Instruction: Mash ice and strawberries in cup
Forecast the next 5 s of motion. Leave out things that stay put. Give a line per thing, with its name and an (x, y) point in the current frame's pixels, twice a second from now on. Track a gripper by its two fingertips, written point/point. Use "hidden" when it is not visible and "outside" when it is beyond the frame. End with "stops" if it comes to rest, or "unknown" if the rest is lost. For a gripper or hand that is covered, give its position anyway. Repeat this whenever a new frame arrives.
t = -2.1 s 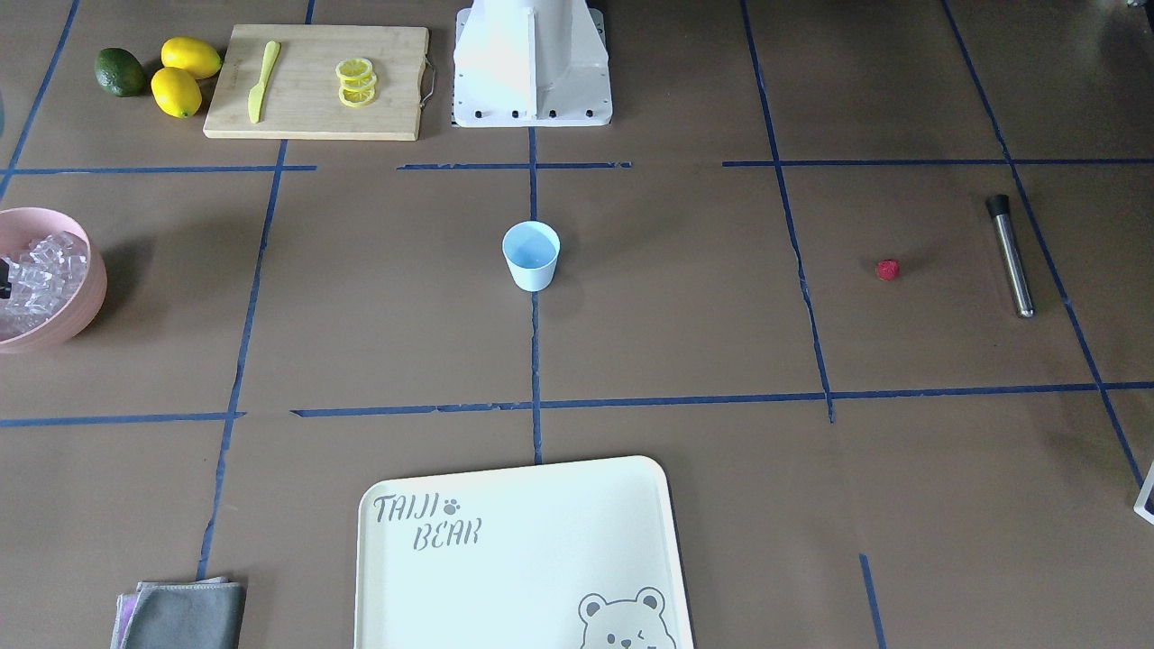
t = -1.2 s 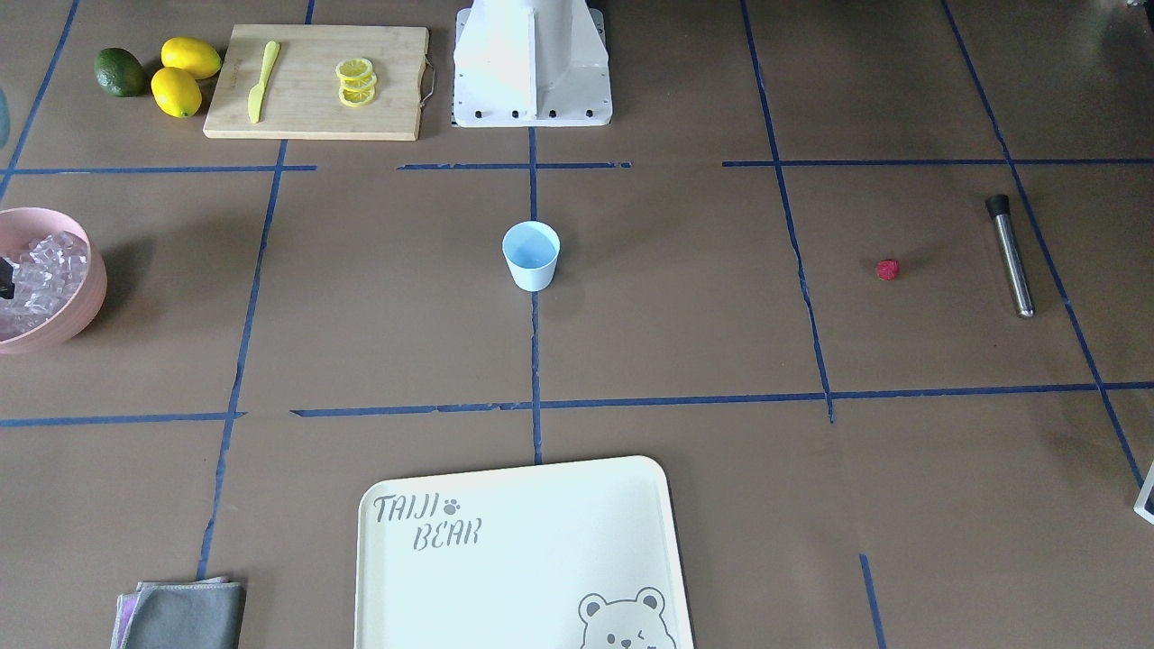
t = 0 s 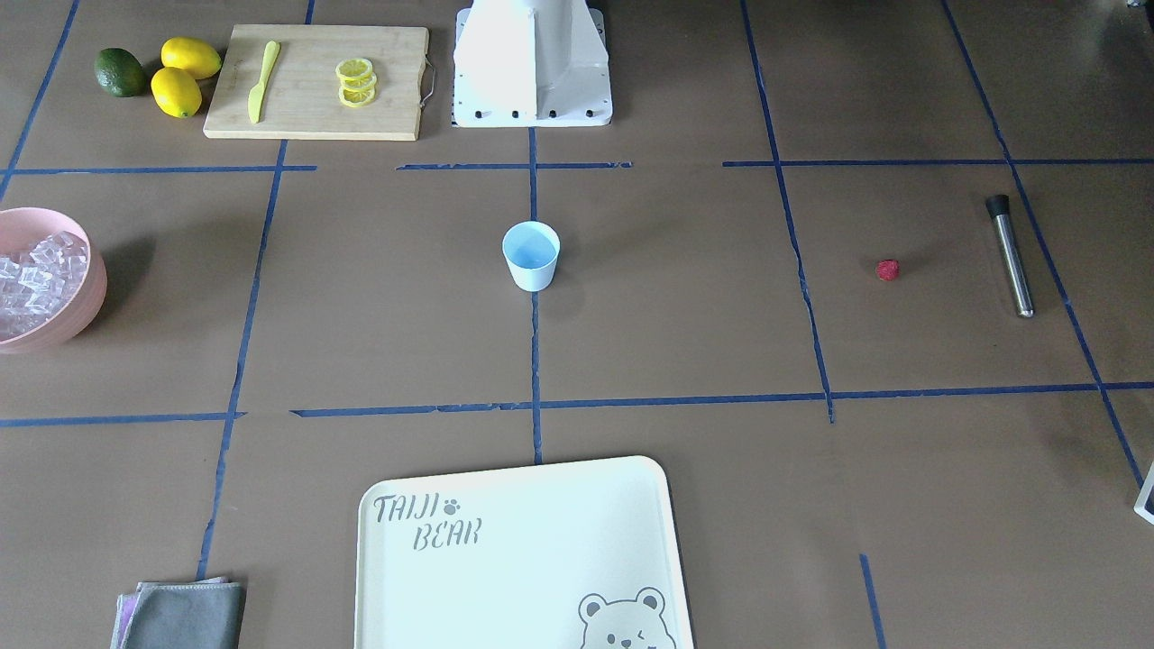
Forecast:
robot's right gripper: outside (198, 298)/(178, 301) (435, 259)/(417, 260) (523, 247)/(506, 247) (536, 245)/(520, 246) (545, 245)/(511, 245) (561, 240)/(495, 241) (489, 228)/(415, 232) (301, 202)/(215, 210) (123, 208)/(33, 221) (13, 240)/outside

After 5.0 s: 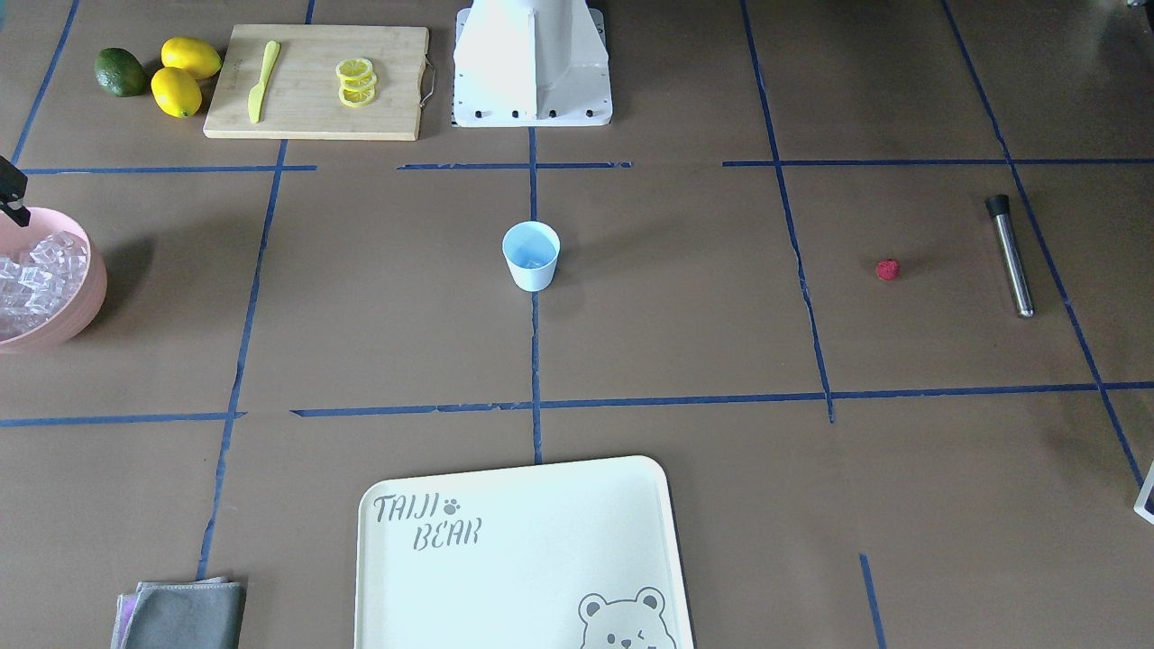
clear ice cube: (5, 276) (5, 276) (5, 276) (5, 276) (5, 276) (7, 274) (8, 271) hidden hidden hidden (139, 222)
robot's right gripper: (13, 240)/outside outside outside outside outside (4, 282)/outside (14, 280)/outside (11, 282)/outside (2, 274)/outside outside (137, 235)/(113, 236)

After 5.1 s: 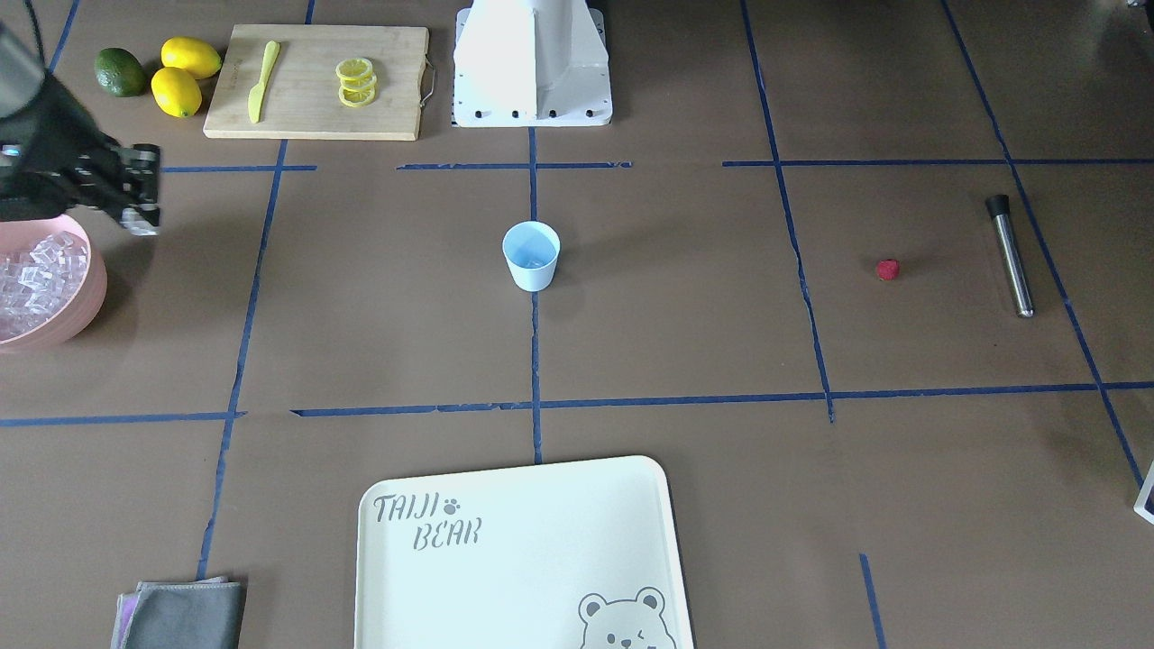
clear ice cube: (139, 222) (430, 231) hidden hidden hidden hidden hidden hidden hidden hidden hidden
robot's right gripper: (215, 235)/(192, 237) (459, 239)/(439, 239) (535, 238)/(517, 237) (538, 239)/(520, 238) (544, 241)/(511, 239) (555, 241)/(488, 236) (445, 229)/(370, 228) (244, 207)/(157, 213) (52, 223)/outside (16, 266)/outside (24, 288)/outside

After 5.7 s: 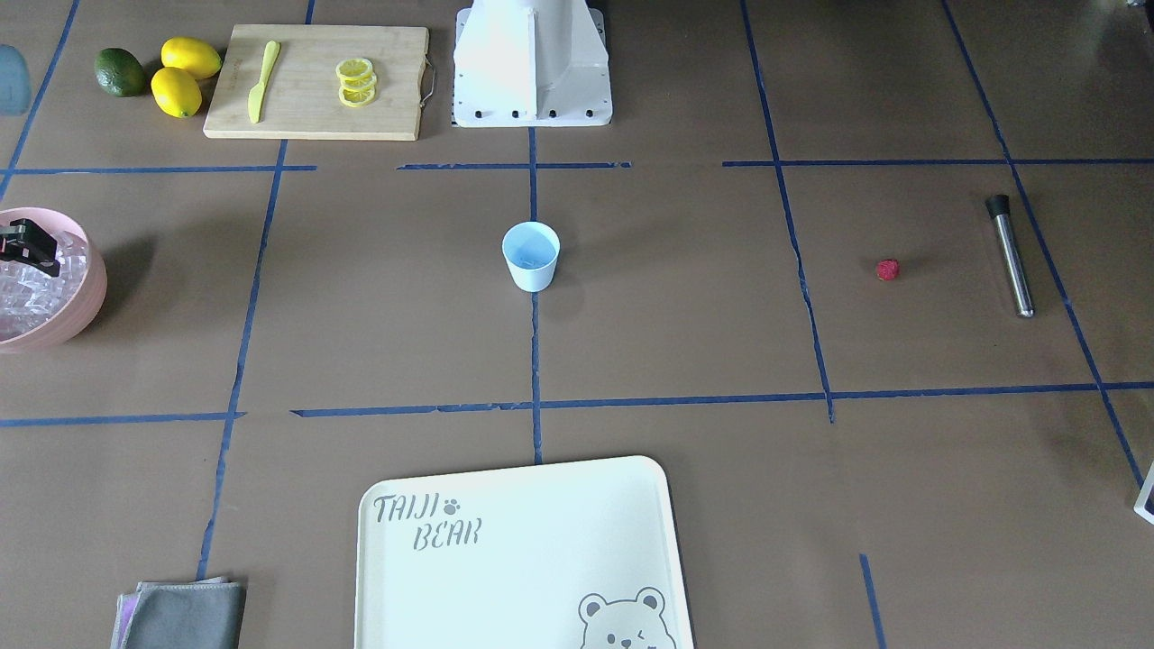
clear ice cube: (31, 279) (31, 279) (31, 279) (25, 272) (14, 259) (116, 241) (307, 221) (488, 203) (505, 214) (523, 226) (530, 237)
robot's right gripper: (46, 287)/outside (48, 289)/outside (48, 290)/outside (46, 290)/outside (31, 284)/(13, 287) (18, 224)/outside (295, 216)/(276, 217) (499, 213)/(482, 213) (542, 232)/(526, 232) (537, 235)/(522, 234) (543, 235)/(509, 234)

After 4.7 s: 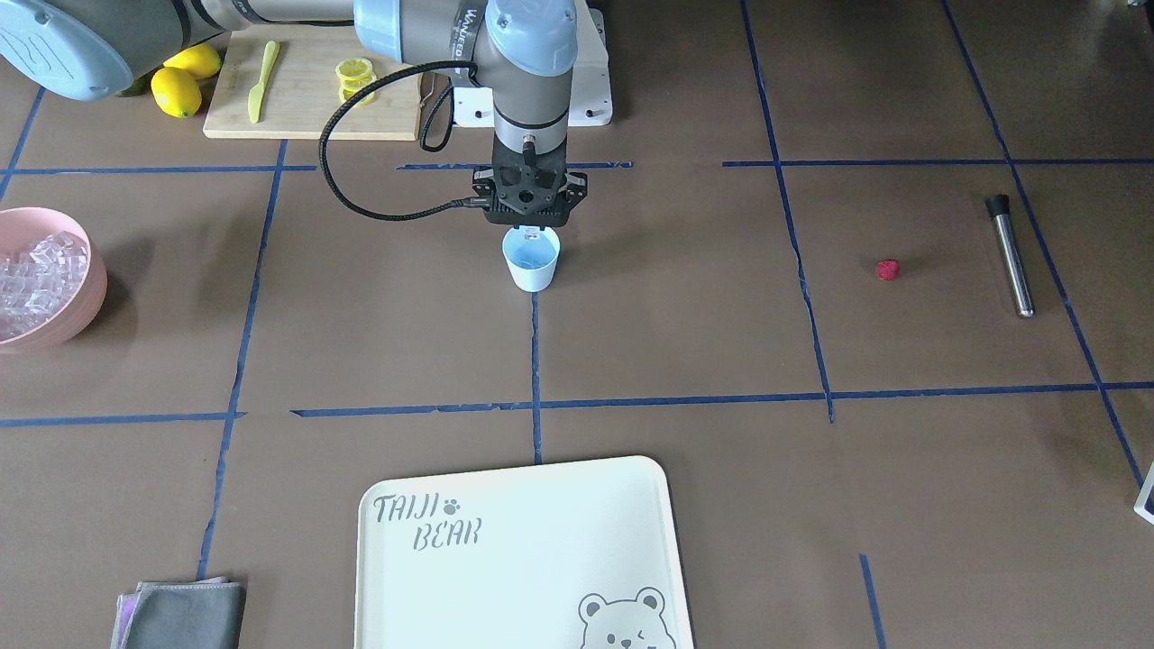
clear ice cube: (530, 231) (530, 242) (530, 253) stops
red strawberry: (887, 270) (887, 270) (887, 270) (887, 270) (887, 270) (887, 270) (887, 270) (887, 270) (882, 265) (872, 256) (863, 246)
robot's left gripper: outside outside outside (1079, 208)/(1014, 199) (977, 239)/(916, 237) (946, 272)/(891, 271) (923, 274)/(870, 274) (914, 274)/(863, 274) (910, 275)/(865, 276) (898, 280)/(880, 280) (879, 260)/(860, 261)
robot's right gripper: (537, 235)/(518, 235) (549, 234)/(503, 232) (549, 233)/(479, 231) (422, 269)/(341, 272) (213, 299)/(119, 313) (36, 298)/outside (9, 294)/outside (8, 295)/outside (9, 294)/outside (13, 290)/outside outside

